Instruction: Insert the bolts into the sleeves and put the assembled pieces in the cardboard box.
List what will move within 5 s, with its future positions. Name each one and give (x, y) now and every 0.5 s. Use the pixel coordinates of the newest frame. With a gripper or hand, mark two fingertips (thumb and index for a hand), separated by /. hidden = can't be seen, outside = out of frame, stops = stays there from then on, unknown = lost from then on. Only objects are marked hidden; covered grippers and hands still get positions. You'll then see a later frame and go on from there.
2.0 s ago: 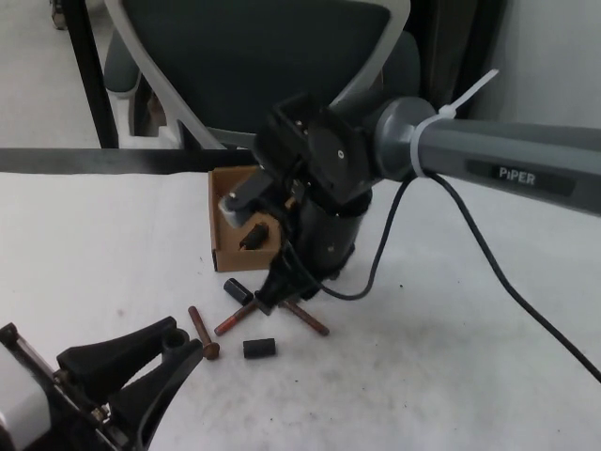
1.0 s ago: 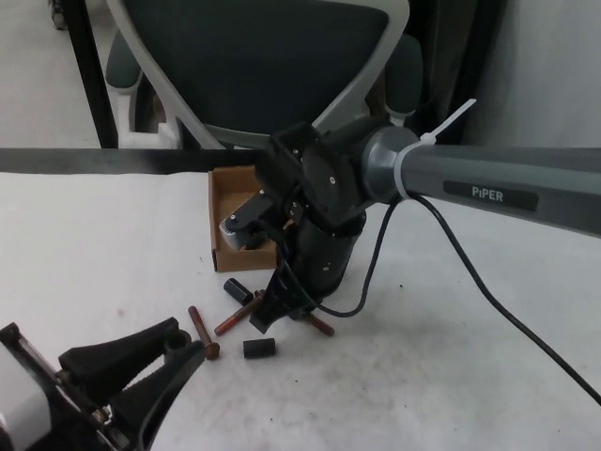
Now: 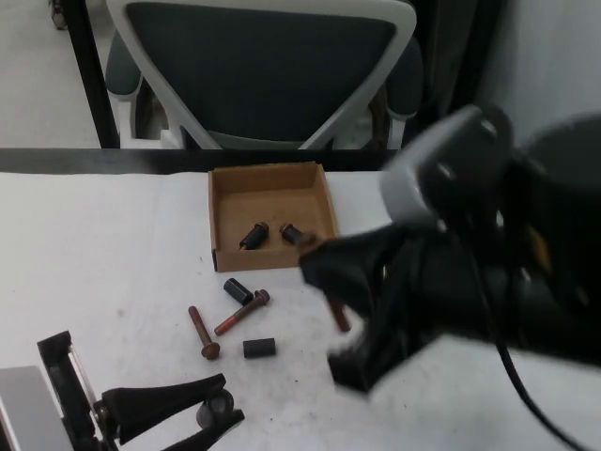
rusty bolt: (324, 282) (264, 372) (245, 389) (238, 400) (225, 415) (234, 406) (247, 405) (238, 418) (233, 369) (257, 264) (259, 215)
black sleeve: (215, 410) (222, 418) (241, 439) (250, 445) hidden (248, 444) (247, 436) (240, 424) (234, 364) (259, 261) (261, 210)
robot's left gripper: (216, 385)/(232, 416) (219, 389)/(235, 419) (238, 417)/(251, 449) (252, 431)/outside (255, 445)/outside (247, 423)/outside (242, 402)/(254, 437) (239, 390)/(251, 424) (228, 346)/(245, 371) (257, 252)/(277, 269) (250, 179)/(268, 186)
robot's right gripper: (321, 256)/(331, 248) (259, 357)/(269, 344) (237, 374)/(247, 358) (231, 386)/(241, 369) (219, 405)/(228, 388) (222, 404)/(231, 387) (248, 411)/(257, 394) outside/(285, 398) outside outside outside

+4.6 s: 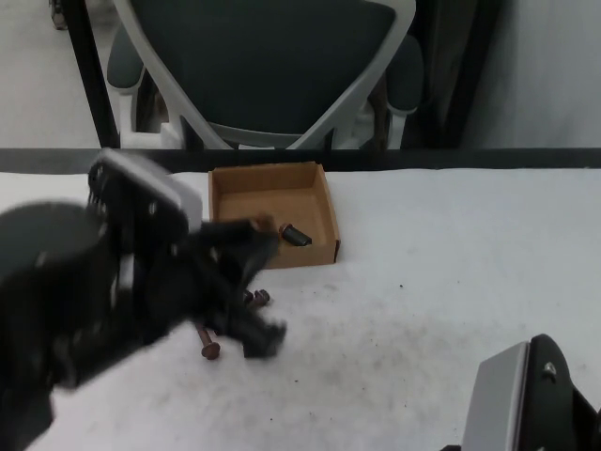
rusty bolt: (255, 246) (260, 207) (250, 191) (235, 212) (241, 227) (245, 229) (246, 229) (246, 229) (246, 229) (246, 229) hidden
black sleeve: (257, 242) (261, 202) (252, 185) (237, 205) (244, 222) (247, 225) (248, 225) (248, 225) (248, 225) (248, 225) hidden
robot's left gripper: (253, 232)/(273, 246) (258, 174)/(275, 181) (247, 168)/(263, 172) (239, 207)/(253, 210) (237, 212)/(252, 214) (236, 209)/(264, 214) (249, 185)/(250, 185) (208, 237)/(209, 238) (187, 314)/(188, 314) (185, 328)/(186, 329) (181, 327)/(181, 328)
robot's right gripper: outside outside outside outside outside outside outside outside (310, 448)/(338, 409) (290, 400)/(307, 357) (278, 376)/(290, 336)

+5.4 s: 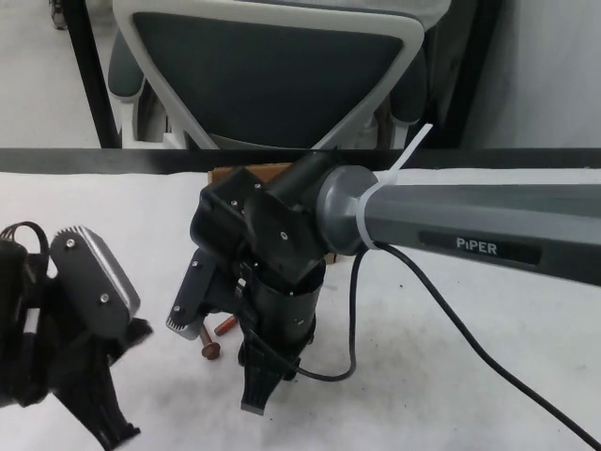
black sleeve: hidden hidden hidden hidden hidden (335, 368) (355, 412) (354, 430) stops
robot's left gripper: (129, 329)/(129, 330) (60, 302)/(61, 302) (61, 300)/(62, 301) (73, 301)/(74, 302) (126, 296)/(127, 297) (172, 261)/(173, 261) (197, 264)/(198, 264) (227, 280)/(255, 296) (223, 316)/(247, 328) (238, 298)/(261, 310) (239, 304)/(262, 315)
robot's right gripper: (270, 372)/(282, 334) (253, 362)/(265, 324) (253, 368)/(265, 331) (257, 363)/(263, 345) (282, 357)/(289, 337) (332, 373)/(344, 353) (351, 445)/(364, 420) stops

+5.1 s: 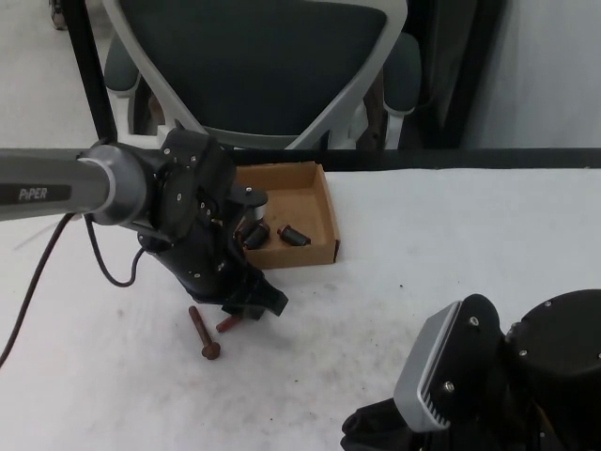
black sleeve: (355, 428) (360, 415) (336, 418) (313, 421) (290, 424) (274, 428) (258, 433) (256, 424) (253, 415) (253, 412) (254, 410)
rusty bolt with red tip: (244, 311) (248, 300) (233, 305) (219, 310) (204, 315) (228, 335) (252, 355) stops
robot's left gripper: (240, 303)/(263, 314) (249, 305)/(255, 308) (268, 316)/(275, 319) (240, 325)/(247, 330) (206, 321)/(211, 328) (237, 346)/(242, 355) (253, 360)/(258, 371) (253, 359)/(257, 370) (253, 358)/(257, 369) (254, 360)/(258, 370) (256, 365)/(260, 376)
robot's right gripper: (353, 446)/(366, 421) (357, 432)/(370, 407) (359, 439)/(373, 416) (344, 434)/(359, 411) (293, 441)/(308, 418) outside/(268, 429) outside/(266, 427) (249, 440)/(261, 411) (244, 426)/(257, 398) (244, 423)/(258, 395) (246, 416)/(261, 389)

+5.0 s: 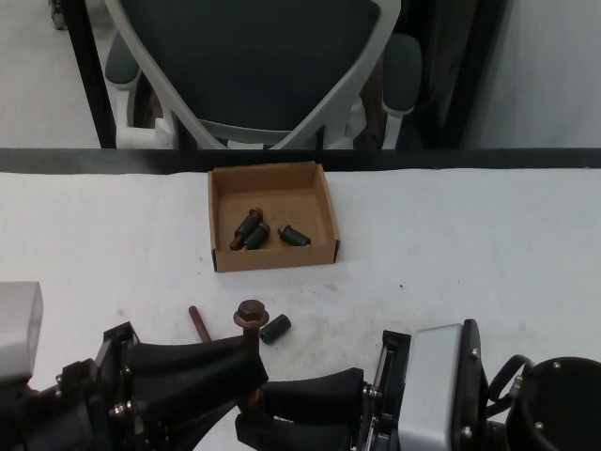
black sleeve: (254, 410) (260, 381) (270, 359) (279, 337) (297, 278) (310, 236) (284, 219) (283, 205) (297, 206) (302, 213) (298, 215)
rusty bolt with red tip: (252, 353) (252, 356) (266, 349) (280, 342) (300, 289) (315, 245) (289, 226) (287, 212) (301, 212) (305, 218) (303, 220)
robot's left gripper: (256, 365)/(260, 376) (256, 365)/(260, 376) (252, 353)/(261, 375) (224, 310)/(258, 364) (236, 339)/(238, 342) (231, 339)/(232, 339) (189, 352)/(190, 353) (178, 355)/(179, 356) (178, 354)/(179, 354) (178, 354)/(179, 354) (175, 358)/(175, 358)
robot's right gripper: (246, 416)/(261, 389) (252, 396)/(268, 370) (253, 382)/(270, 356) (262, 354)/(280, 330) (289, 305)/(307, 292) (308, 226)/(326, 217) (279, 237)/(295, 230) (277, 204)/(291, 199) (295, 206)/(309, 202) (294, 216)/(321, 208) (308, 194)/(331, 186)

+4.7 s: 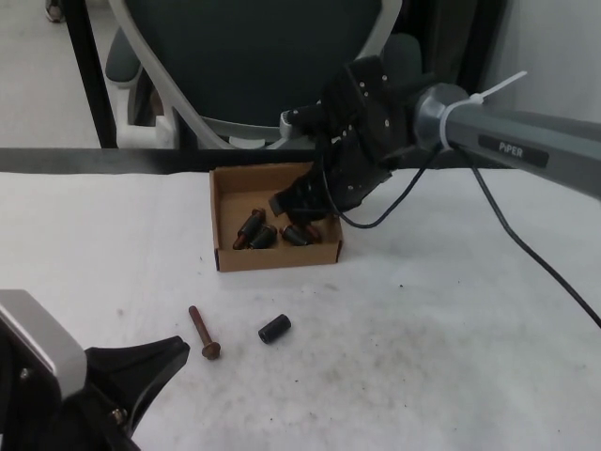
black sleeve: (274, 329) (274, 329) (274, 329) (274, 329) (274, 329) hidden hidden hidden (313, 292) stops
rusty bolt: (204, 334) (204, 334) (204, 334) (190, 383) (176, 408) (174, 413) (174, 413) (174, 413) (174, 413) (174, 413) hidden
human hand: outside outside (64, 236)/(120, 262) (125, 292)/(175, 346) (169, 280)/(226, 332) (111, 265)/(164, 294) outside outside outside outside outside
robot's left gripper: (177, 353)/(178, 353) (174, 361)/(175, 361) (166, 349)/(166, 349) (155, 351)/(156, 352) (156, 340)/(161, 345) (165, 385)/(171, 397) (157, 383)/(171, 419) (169, 381)/(181, 416) (158, 375)/(159, 414) (160, 376)/(153, 427) (177, 395)/(169, 442)
robot's right gripper: (300, 218)/(322, 211) (306, 186)/(330, 178) (284, 266)/(309, 252) (247, 309)/(273, 291) (261, 325)/(286, 307) (268, 335)/(293, 315) (303, 354)/(327, 333) (326, 402)/(347, 378) (336, 389)/(358, 364) (320, 342)/(344, 319) (332, 327)/(356, 304)

